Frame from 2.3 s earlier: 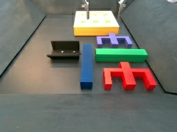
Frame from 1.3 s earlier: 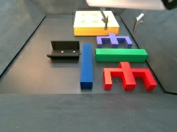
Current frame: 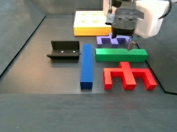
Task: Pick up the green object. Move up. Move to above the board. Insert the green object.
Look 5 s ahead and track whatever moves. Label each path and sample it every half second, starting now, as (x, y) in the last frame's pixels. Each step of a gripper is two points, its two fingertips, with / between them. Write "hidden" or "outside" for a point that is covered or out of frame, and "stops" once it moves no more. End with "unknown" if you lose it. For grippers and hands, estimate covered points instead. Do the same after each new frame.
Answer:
green bar: (121, 55) (121, 55) (121, 55) (121, 55) (121, 55) (121, 55) (121, 55) (120, 55) (119, 53) (121, 42) (131, 8)
gripper: (114, 38)/(128, 48) (116, 41)/(126, 52) (117, 43)/(123, 55) (118, 46)/(123, 58) (118, 48)/(122, 60) (119, 50)/(122, 58) (119, 52)/(121, 57) (119, 52)/(121, 57) (118, 50)/(120, 56) (120, 39)/(122, 44) (129, 2)/(134, 5)

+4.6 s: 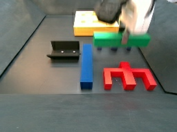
green bar: (122, 39) (133, 0) hidden hidden hidden hidden hidden hidden (102, 0) (103, 4) (103, 10)
gripper: (120, 35)/(123, 40) outside outside outside outside outside outside outside outside (99, 1)/(106, 1) (98, 9)/(104, 9)

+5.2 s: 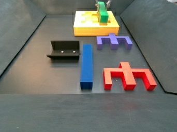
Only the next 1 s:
green bar: (103, 12) (103, 14) (103, 17)
gripper: (98, 10)/(105, 10) (98, 12)/(105, 12) (98, 14)/(104, 15)

